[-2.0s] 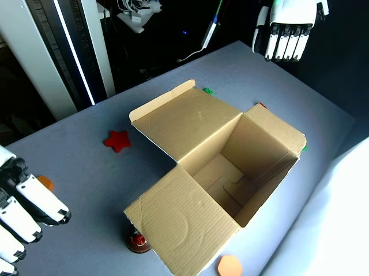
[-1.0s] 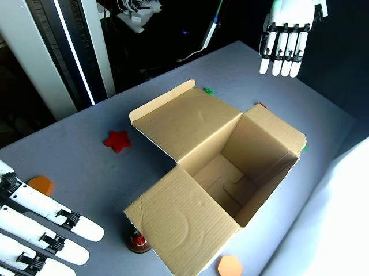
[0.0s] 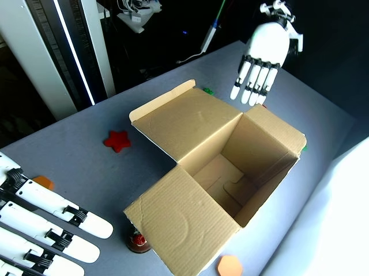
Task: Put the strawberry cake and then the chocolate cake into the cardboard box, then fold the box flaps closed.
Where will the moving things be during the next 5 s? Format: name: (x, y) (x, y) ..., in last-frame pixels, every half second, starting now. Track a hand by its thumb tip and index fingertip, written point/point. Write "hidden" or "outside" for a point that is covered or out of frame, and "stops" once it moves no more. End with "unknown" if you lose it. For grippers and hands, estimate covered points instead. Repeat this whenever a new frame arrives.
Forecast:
right robot hand: (241, 79)/(232, 98) (245, 96)/(239, 115) (249, 108)/(246, 127) (244, 116)/(242, 136) (244, 122)/(241, 139) (248, 124)/(244, 138) (249, 123)/(246, 137) (257, 116)/(258, 128) (271, 106)/(273, 115) (284, 95)/(284, 103) (289, 99)/(287, 108)

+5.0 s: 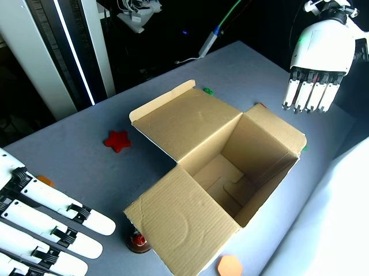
red and white strawberry cake: hidden hidden hidden hidden hidden (212, 195) (217, 193) (222, 191) stops
brown chocolate cake: (139, 240) (139, 240) (139, 240) (139, 240) (139, 240) (139, 240) hidden hidden hidden hidden (128, 235)
left robot hand: (41, 205)/(113, 229) (36, 208)/(108, 233) (38, 212)/(96, 255) (38, 216)/(91, 261) (49, 215)/(96, 266) (79, 206)/(121, 259) (104, 211)/(139, 255) (129, 215)/(157, 251) (138, 222)/(161, 251) (136, 224)/(154, 243) (128, 222)/(144, 241)
right robot hand: (289, 99)/(287, 108) (274, 112)/(267, 122) (251, 133)/(243, 146) (242, 140)/(233, 154) (229, 145)/(215, 171) (235, 144)/(213, 177) (248, 116)/(242, 152) (260, 88)/(272, 128) (252, 72)/(265, 108) (239, 61)/(252, 97) (231, 63)/(244, 100)

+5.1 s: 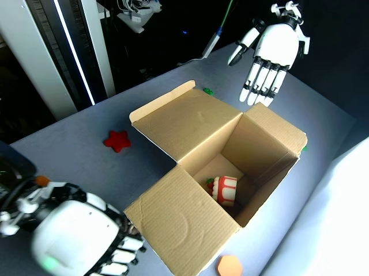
red and white strawberry cake: (223, 190) (223, 190) (223, 190) (223, 190) (223, 190) (223, 190) (224, 188) (228, 183) stops
brown chocolate cake: (128, 235) hidden hidden hidden hidden hidden hidden (206, 180) stops
left robot hand: (126, 221)/(142, 241) (137, 200)/(160, 222) (149, 179)/(179, 202) (176, 154)/(206, 171) (214, 138)/(237, 145) (229, 142)/(255, 150) (235, 134)/(268, 141) (238, 118)/(275, 119) (120, 185)/(166, 238) (92, 218)/(109, 265) (89, 211)/(113, 263)
right robot hand: (229, 64)/(242, 101) (235, 77)/(249, 106) (240, 89)/(255, 112) (245, 97)/(263, 117) (247, 100)/(267, 120) (247, 102)/(267, 121) (251, 103)/(274, 124) (257, 102)/(284, 126) (259, 100)/(288, 122) (251, 97)/(274, 116) (246, 96)/(265, 120)

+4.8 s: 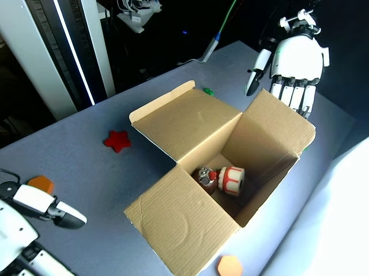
cardboard box: (216, 168) (213, 171) (212, 172) (215, 166) (222, 164) (228, 169) (224, 166) (220, 163) (220, 163) (220, 162) (219, 159)
left robot hand: (84, 223)/(104, 275) (97, 194)/(126, 244) (111, 183)/(146, 235) (129, 167)/(169, 217) (148, 154)/(194, 199) (166, 150)/(219, 189) (163, 147)/(212, 191) (137, 155)/(184, 206) (80, 177)/(109, 260) (87, 169)/(120, 244) (90, 167)/(123, 240)
right robot hand: (247, 95)/(269, 114) (244, 97)/(260, 129) (238, 105)/(250, 144) (235, 111)/(242, 150) (240, 110)/(249, 149) (249, 107)/(263, 146) (258, 99)/(274, 134) (248, 88)/(258, 121) (216, 78)/(216, 111) (190, 78)/(189, 104) (181, 77)/(183, 104)

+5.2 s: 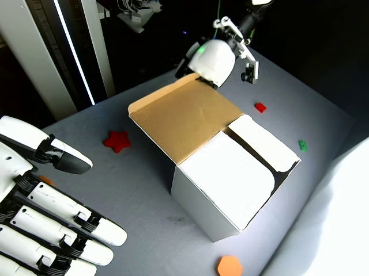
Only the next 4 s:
cardboard box: (219, 158) (225, 152) (236, 172) stops
left robot hand: (91, 167)/(125, 239) (92, 162)/(127, 234) (92, 161)/(126, 236) (92, 160)/(126, 234) (92, 159)/(127, 231) (94, 155)/(129, 226) (95, 153)/(125, 216) (92, 156)/(107, 198) (91, 159)/(91, 181)
right robot hand: (178, 77)/(182, 104) (188, 69)/(189, 96) (209, 76)/(212, 110) (223, 99)/(229, 139) (233, 112)/(242, 154) (237, 93)/(246, 131) (239, 76)/(248, 107) (235, 62)/(242, 83) (232, 50)/(237, 61)

